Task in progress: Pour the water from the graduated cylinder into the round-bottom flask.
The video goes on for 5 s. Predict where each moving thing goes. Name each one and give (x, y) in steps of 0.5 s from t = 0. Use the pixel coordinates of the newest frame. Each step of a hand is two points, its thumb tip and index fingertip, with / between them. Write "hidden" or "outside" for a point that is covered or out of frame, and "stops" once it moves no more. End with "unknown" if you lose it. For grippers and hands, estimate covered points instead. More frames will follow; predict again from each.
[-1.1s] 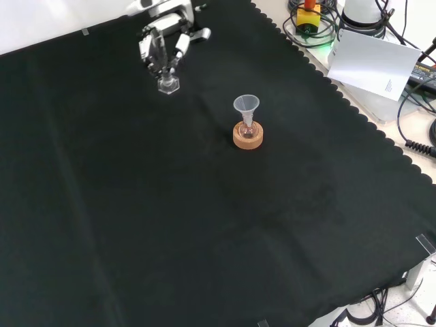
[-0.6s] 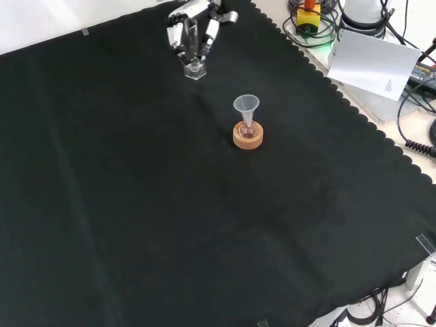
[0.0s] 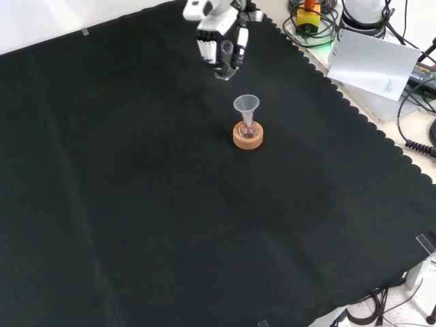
clear graduated cylinder: (225, 59) (240, 64) (243, 67) (242, 71) (242, 72) (243, 72) (243, 71) (244, 70) stops
white five-fingered robot hand: (234, 66)/(219, 66) (250, 70)/(233, 75) (252, 73)/(236, 80) (252, 75)/(236, 84) (252, 75)/(237, 85) (252, 73)/(237, 84) (253, 72)/(237, 82) (253, 70)/(238, 82) (253, 69)/(238, 81) (252, 67)/(237, 79) (251, 66)/(237, 78)

